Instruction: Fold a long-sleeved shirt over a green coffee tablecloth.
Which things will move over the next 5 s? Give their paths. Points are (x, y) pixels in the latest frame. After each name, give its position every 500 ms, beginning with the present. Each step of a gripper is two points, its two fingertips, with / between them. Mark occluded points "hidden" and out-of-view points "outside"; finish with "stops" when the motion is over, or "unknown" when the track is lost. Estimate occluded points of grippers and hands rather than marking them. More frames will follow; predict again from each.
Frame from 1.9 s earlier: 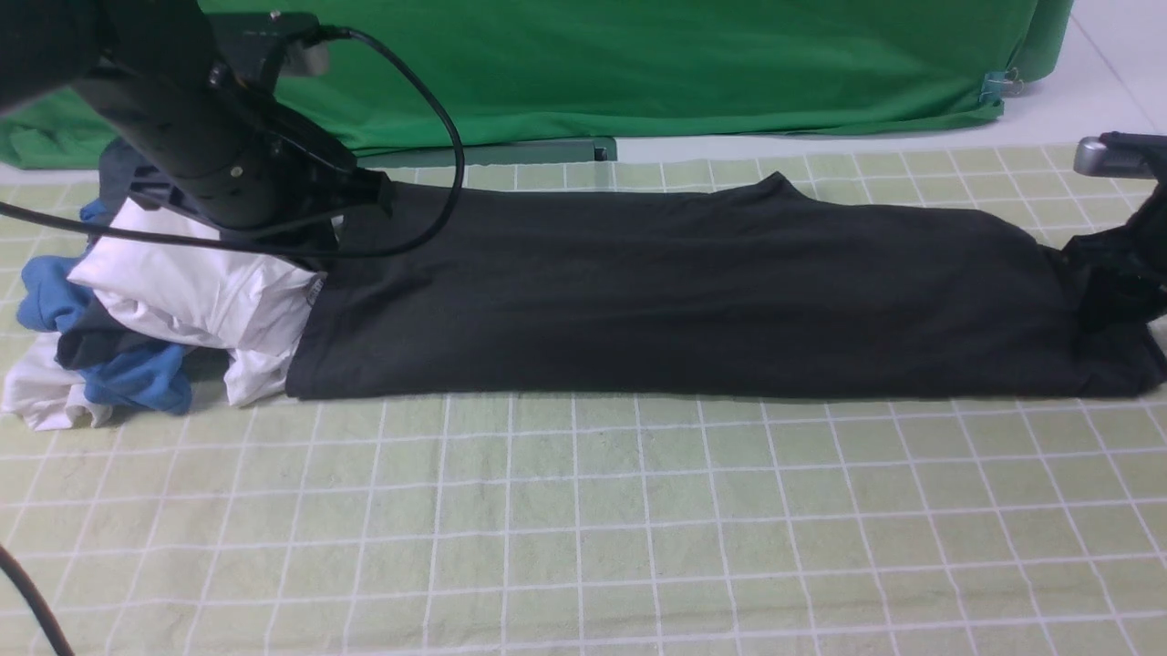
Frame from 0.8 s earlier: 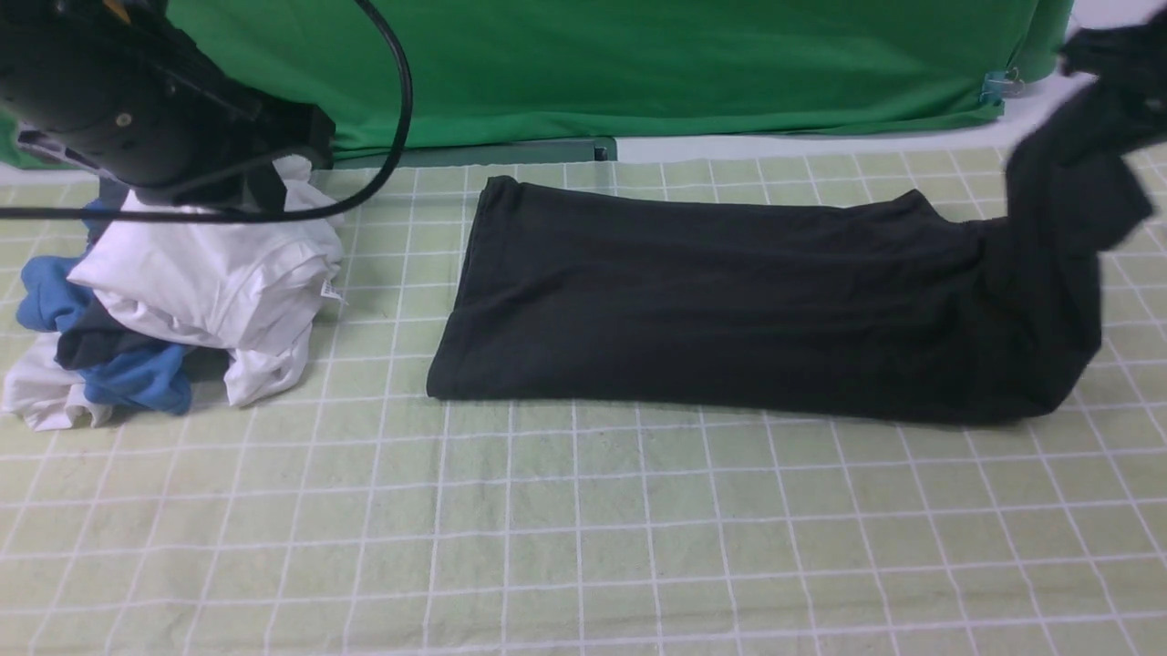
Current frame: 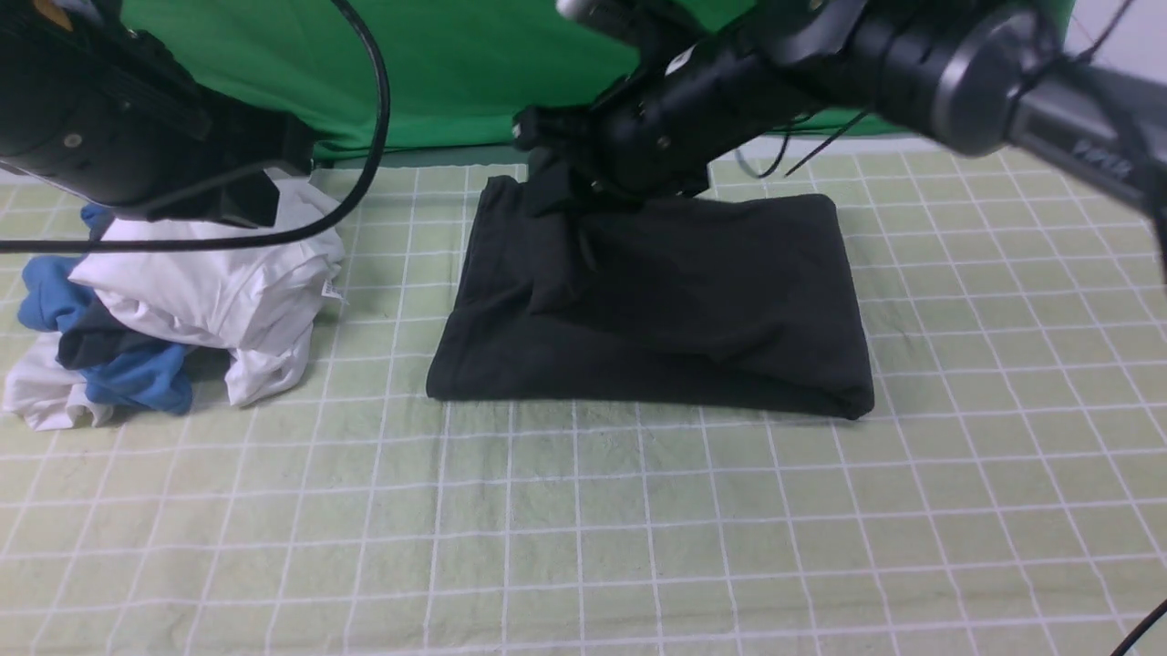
dark long-sleeved shirt: (653, 301) (649, 301) (649, 301) (649, 301) (649, 301) (651, 301) (636, 306) (620, 321) (624, 397) (620, 521) (620, 521)
robot's left gripper: (265, 205)/(267, 205) (264, 206)/(266, 206) (270, 189)/(272, 189) (402, 300)/(407, 300) (402, 330)/(480, 324) (448, 367)/(485, 365) (440, 364)/(444, 365) (431, 373)/(436, 373) (395, 470)/(401, 470) (368, 621)/(380, 620) (296, 649)/(388, 650)
robot's right gripper: (482, 183)/(491, 187) (433, 221)/(469, 238) (454, 152)/(494, 152) (789, 12)/(789, 12) (877, 235)/(877, 235) (852, 233)/(875, 228) (785, 340)/(838, 340) (742, 381)/(758, 380) (778, 443)/(790, 439) (807, 598)/(833, 584) (863, 525)/(893, 502)

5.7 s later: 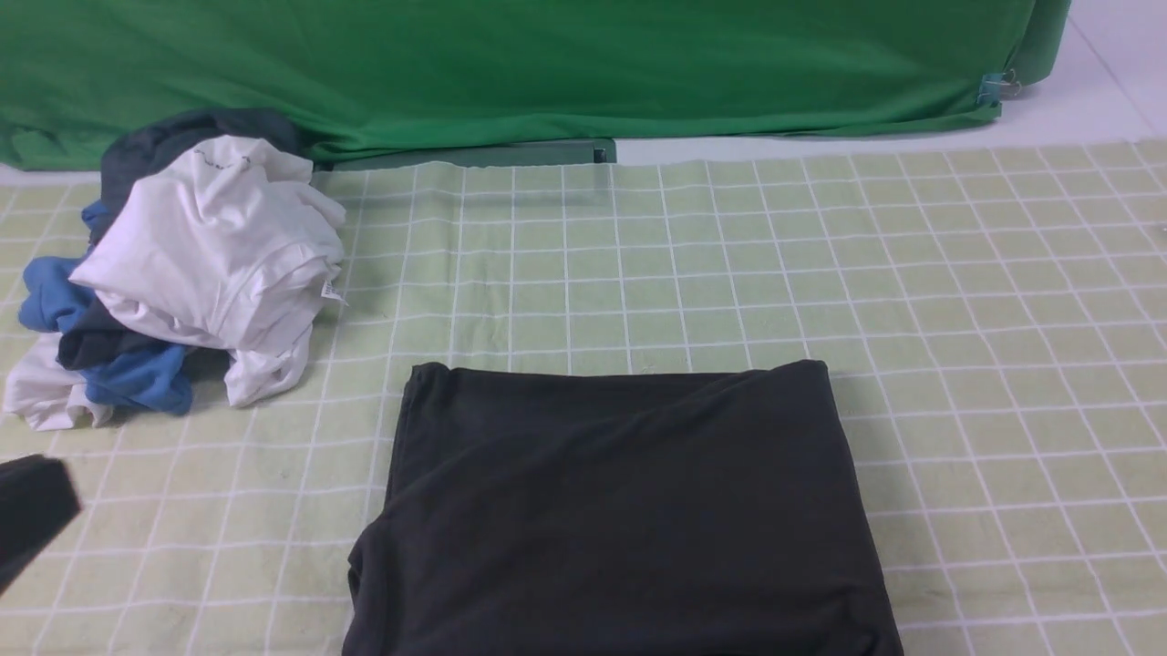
robot's left gripper: (39, 487)/(40, 487) (64, 477)/(66, 478) (37, 451)/(40, 452) (23, 447)/(27, 448) (51, 541)/(54, 541) (60, 553)/(63, 553) stops

